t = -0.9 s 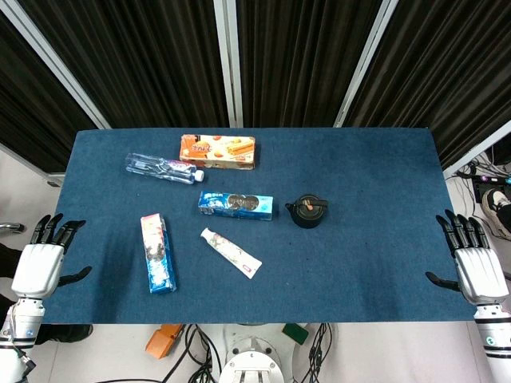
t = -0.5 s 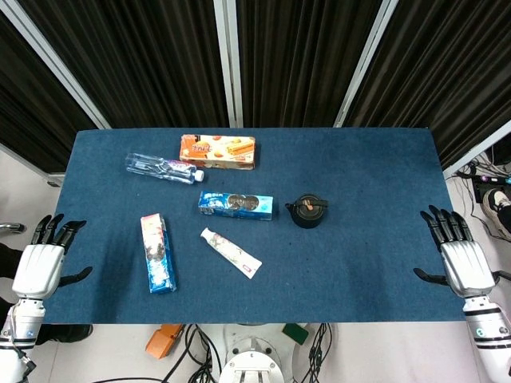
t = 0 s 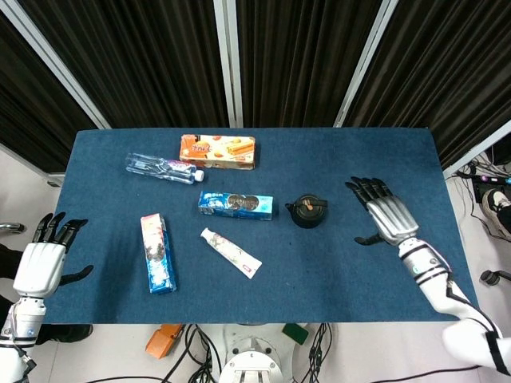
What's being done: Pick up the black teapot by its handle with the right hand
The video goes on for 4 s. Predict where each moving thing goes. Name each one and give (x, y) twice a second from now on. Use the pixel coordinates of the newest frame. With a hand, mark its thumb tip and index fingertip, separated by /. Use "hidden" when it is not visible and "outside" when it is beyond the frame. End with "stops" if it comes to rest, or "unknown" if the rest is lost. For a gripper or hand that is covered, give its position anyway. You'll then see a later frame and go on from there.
black teapot: (307, 211) (307, 211) (307, 211) (307, 211) (308, 213) (306, 219) (307, 216) (316, 223) (324, 217)
left robot hand: (93, 266)/(88, 220) (92, 265)/(86, 219) (88, 267)/(82, 221) (81, 271)/(76, 226) (83, 270)/(76, 225) (84, 270)/(76, 224) (84, 270)/(77, 224) (87, 269)/(79, 224) (88, 269)/(81, 223)
right robot hand: (354, 239)/(346, 184) (319, 228)/(311, 191) (311, 230)/(306, 195) (307, 234)/(303, 200) (305, 237)/(300, 203) (312, 224)/(305, 202) (312, 220)/(311, 199) (320, 224)/(318, 204) (324, 225)/(317, 206)

